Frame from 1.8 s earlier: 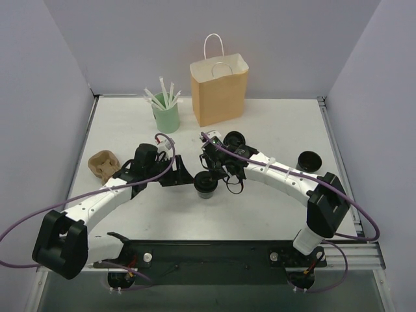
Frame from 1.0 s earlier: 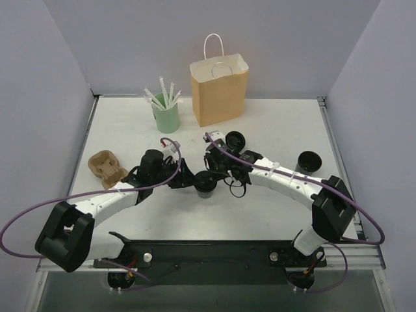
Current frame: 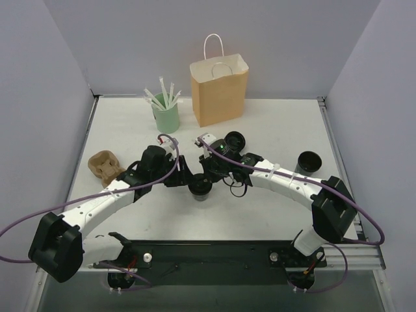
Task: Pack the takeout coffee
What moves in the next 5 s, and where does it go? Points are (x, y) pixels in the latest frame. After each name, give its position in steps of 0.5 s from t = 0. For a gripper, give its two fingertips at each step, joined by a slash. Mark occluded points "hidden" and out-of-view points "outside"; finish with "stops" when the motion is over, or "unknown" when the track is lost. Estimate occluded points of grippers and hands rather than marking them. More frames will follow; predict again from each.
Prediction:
dark coffee cup with black lid: (200, 187) (199, 188) (199, 189) (201, 189) (201, 189) (201, 189) (200, 184) (199, 180) (200, 176) (202, 172) (201, 173)
robot's left gripper: (185, 181)/(196, 180) (188, 183)/(198, 183) (188, 184)/(196, 183) (190, 184)/(199, 183) (190, 184)/(199, 183) (190, 184)/(198, 182) (189, 184)/(197, 182) (187, 182)/(195, 180) (185, 178)/(195, 176) (184, 180)/(197, 179) (181, 172)/(194, 171)
robot's right gripper: (205, 177)/(205, 176) (203, 179)/(204, 178) (204, 174)/(216, 170) (205, 185)/(218, 189) (200, 187)/(209, 194) (201, 189)/(208, 194) (206, 185)/(210, 188) (204, 178)/(208, 179) (204, 174)/(208, 175) (206, 167)/(210, 168) (206, 170)/(210, 170)

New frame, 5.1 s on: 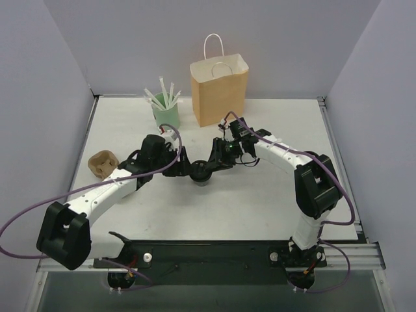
dark coffee cup with black lid: (201, 173) (201, 173) (200, 176) (199, 181) (201, 185) (201, 189) (201, 190) (200, 189) (200, 188) (201, 188) (207, 190)
robot's left gripper: (182, 170)/(195, 170) (189, 167)/(200, 168) (192, 165)/(200, 166) (190, 176)/(197, 175) (191, 182)/(199, 181) (189, 184)/(197, 182) (189, 184)/(197, 182) (188, 184)/(196, 182) (188, 183)/(196, 181) (189, 183)/(197, 181) (197, 182)/(205, 183)
robot's right gripper: (206, 170)/(210, 171) (206, 170)/(209, 171) (207, 170)/(210, 171) (206, 178)/(209, 179) (207, 171)/(215, 174) (215, 179)/(224, 183) (203, 187)/(212, 192) (202, 189)/(208, 193) (203, 190)/(206, 193) (204, 189)/(207, 192) (222, 180)/(233, 183)

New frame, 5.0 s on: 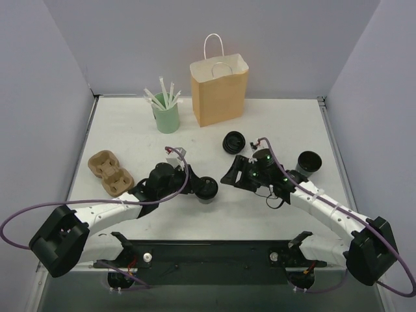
dark coffee cup with black lid: (207, 190) (206, 186) (206, 180) (209, 166) (209, 157) (209, 158) (211, 161) (212, 163) (211, 164) (212, 166) (214, 166)
robot's left gripper: (197, 182)/(204, 183) (197, 177)/(205, 178) (194, 172)/(205, 174) (186, 172)/(197, 173) (184, 172)/(195, 172) (182, 173)/(192, 171) (186, 175)/(196, 174) (188, 175)/(198, 173) (190, 176)/(199, 174) (192, 176)/(201, 175) (193, 177)/(203, 175)
robot's right gripper: (221, 182)/(232, 185) (218, 179)/(229, 180) (217, 175)/(228, 175) (215, 165)/(226, 166) (219, 149)/(231, 146) (209, 147)/(219, 141) (210, 150)/(217, 146) (215, 157)/(220, 154) (216, 162)/(219, 160) (218, 164)/(221, 162) (222, 165)/(225, 163)

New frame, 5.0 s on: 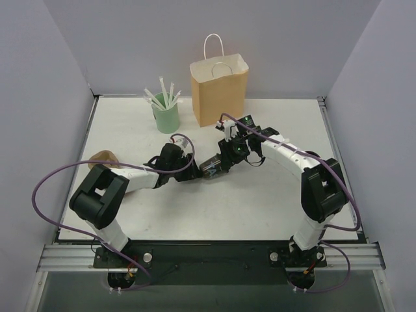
dark coffee cup with black lid: (214, 166) (219, 164) (215, 176) (213, 182) (213, 181) (213, 181) (213, 181) (213, 182) (214, 182) (212, 182) (210, 181)
robot's left gripper: (193, 177)/(203, 175) (185, 175)/(195, 173) (135, 154)/(146, 148) (131, 170)/(143, 164) (139, 169)/(150, 164) (174, 167)/(185, 166) (192, 169)/(202, 170) (195, 169)/(205, 171) (195, 172)/(205, 173) (194, 168)/(205, 170) (198, 172)/(207, 173)
robot's right gripper: (222, 165)/(225, 163) (225, 163)/(228, 161) (223, 177)/(226, 173) (211, 194)/(213, 187) (207, 199)/(211, 186) (228, 175)/(241, 174) (220, 173)/(230, 176) (219, 175)/(228, 178) (218, 178)/(225, 179) (216, 178)/(222, 180) (216, 178)/(220, 179)

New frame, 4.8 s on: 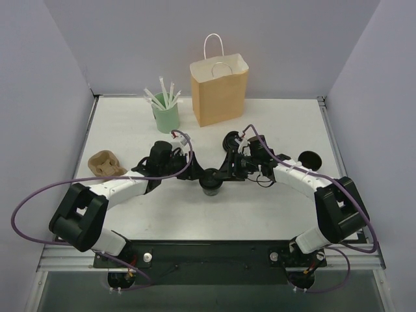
robot's left gripper: (197, 172)/(207, 174) (198, 172)/(206, 173) (198, 171)/(205, 172) (199, 168)/(206, 170) (202, 168)/(209, 170) (204, 168)/(211, 170) (204, 167)/(210, 169) (204, 166)/(211, 169) (207, 165)/(214, 168) (209, 165)/(216, 168) (201, 168)/(214, 172)
robot's right gripper: (215, 178)/(220, 180) (216, 179)/(219, 180) (216, 177)/(218, 178) (220, 173)/(224, 176) (226, 166)/(228, 167) (224, 170)/(226, 171) (223, 172)/(223, 173) (222, 174)/(222, 175) (223, 178)/(225, 181) (226, 177)/(230, 179) (229, 179)/(232, 182)

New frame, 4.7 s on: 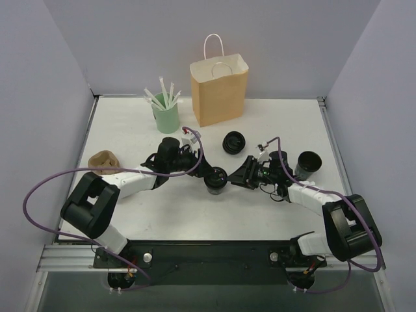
robot's left gripper: (206, 168)/(215, 171) (194, 166)/(210, 169) (198, 178)/(214, 177) (198, 178)/(214, 176) (204, 179)/(218, 177) (205, 175)/(214, 175) stops
robot's right gripper: (227, 179)/(231, 182) (231, 176)/(235, 178) (233, 173)/(237, 175) (234, 174)/(239, 176) (235, 174)/(239, 176) (238, 173)/(242, 174) (236, 168)/(240, 170) (228, 175)/(231, 177) (227, 180)/(229, 181) stops

